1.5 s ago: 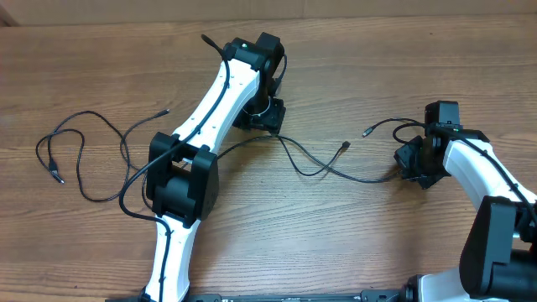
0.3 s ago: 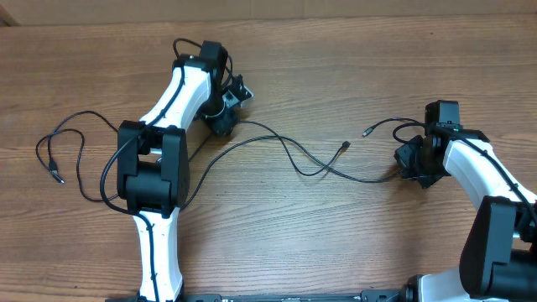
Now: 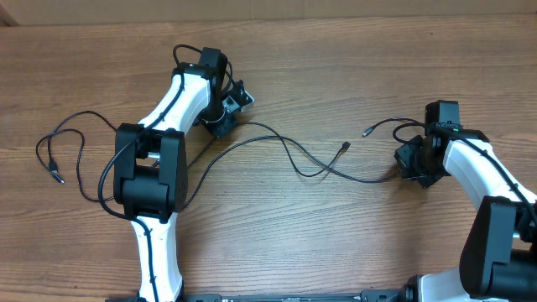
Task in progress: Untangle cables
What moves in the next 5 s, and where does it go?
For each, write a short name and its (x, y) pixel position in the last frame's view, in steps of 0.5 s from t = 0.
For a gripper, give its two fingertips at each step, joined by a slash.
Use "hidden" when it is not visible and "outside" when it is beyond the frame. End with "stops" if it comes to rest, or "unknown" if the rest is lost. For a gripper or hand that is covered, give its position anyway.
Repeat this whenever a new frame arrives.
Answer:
short thin black cable: (235, 144) (227, 130) (218, 115) stops
robot's left gripper: (224, 132)/(224, 132) (205, 120)/(205, 120) (173, 76)/(173, 76) (133, 27)/(139, 25) (160, 54)/(199, 44) (221, 85)/(253, 77) (258, 101)/(284, 99) (267, 108)/(295, 120) (278, 117)/(290, 122) (282, 130)/(282, 130) (292, 95)/(292, 95)
robot's right gripper: (404, 168)/(405, 170) (404, 168)/(405, 169) (404, 168)/(404, 168) (404, 168)/(404, 168) (392, 154)/(416, 184) (392, 153)/(417, 184) (392, 153)/(417, 183) (392, 150)/(417, 181) stops

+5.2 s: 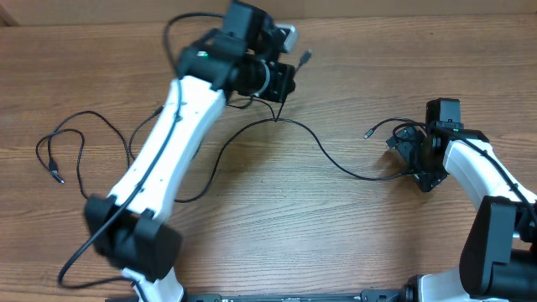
short thin black cable: (218, 112) (209, 116) (201, 122) (202, 137) (203, 152) (203, 163) (205, 163) (206, 163) (208, 164) (210, 165) (212, 169)
robot's left gripper: (289, 82)/(289, 82) (249, 57)/(250, 57) (249, 67)/(249, 67) (227, 101)/(227, 101) (222, 159)/(222, 159) (245, 177)/(245, 177) (240, 172)/(253, 169) (240, 171)/(272, 164) (247, 170)/(274, 166) (255, 165)/(278, 163) (267, 160)/(267, 160)

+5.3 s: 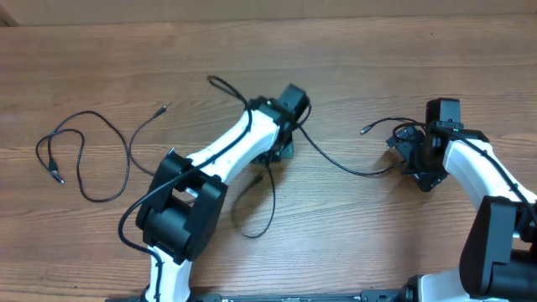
long black cable: (289, 151) (289, 151) (289, 151) (289, 151) (300, 133) (296, 93) (277, 53) (272, 65) (267, 77) (243, 53) (208, 46)
short thin black cable: (215, 174) (215, 174) (215, 174) (213, 172) (214, 171) (222, 164) (234, 153) stops
robot's left gripper: (268, 151)/(268, 151) (253, 122)/(282, 120) (226, 148)/(244, 150) (215, 146)/(225, 147) (235, 146)/(235, 146) (258, 38)/(258, 38) outside (263, 32)/(263, 32) (244, 44)/(244, 44) outside outside
robot's right gripper: (393, 147)/(417, 178) (393, 147)/(417, 177) (393, 147)/(417, 178) (393, 147)/(417, 178) (393, 147)/(417, 178) (393, 147)/(417, 178) (393, 147)/(417, 178) (393, 147)/(417, 178) (393, 147)/(417, 178) (376, 142)/(397, 173) (351, 136)/(371, 158)

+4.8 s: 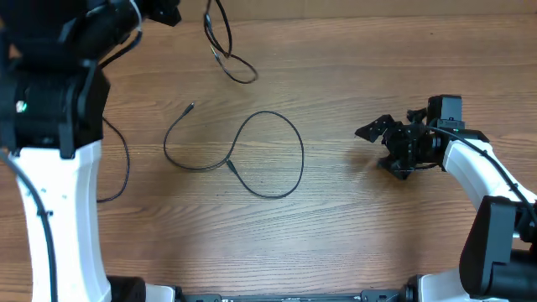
long black cable: (228, 39) (177, 57) (126, 75) (103, 96) (97, 120) (93, 119) (90, 117) stops
robot's left gripper: outside outside outside outside (44, 113)/(50, 109) (69, 107)/(77, 100) (125, 116)/(155, 93) (197, 117)/(234, 110) (214, 155)/(250, 150) (223, 182)/(247, 179) (223, 185)/(254, 183)
robot's right gripper: (358, 135)/(378, 160) (335, 139)/(358, 156) (327, 140)/(352, 154) (327, 136)/(352, 150) stops

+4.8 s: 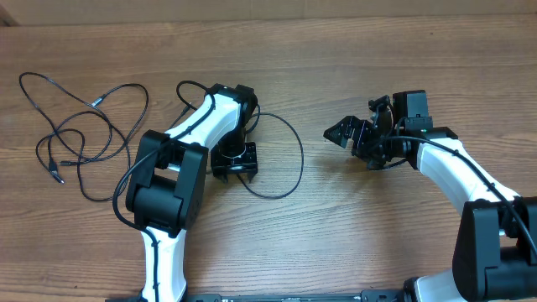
short thin black cable: (237, 155) (237, 155) (236, 156) (232, 159) (230, 101) (163, 44) (102, 91) (100, 103) (102, 122) stops
robot's left gripper: (228, 182)/(250, 180) (216, 159)/(252, 161) (217, 169)/(239, 171) (232, 170)/(233, 170) (237, 89)/(237, 89) (126, 24)/(126, 24) (84, 64)/(85, 64) (60, 79)/(64, 75) (39, 97)/(75, 65) stops

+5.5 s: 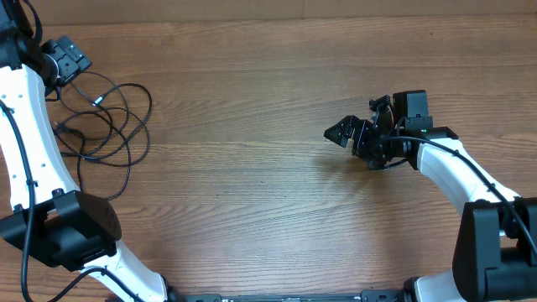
robot's right gripper: (327, 136)/(352, 149) (333, 121)/(359, 131) (350, 123)/(380, 126) (375, 131)/(413, 122) (383, 139)/(426, 116) (398, 165)/(447, 136) (394, 190)/(444, 159) (381, 174)/(422, 156) (383, 169)/(422, 165) stops

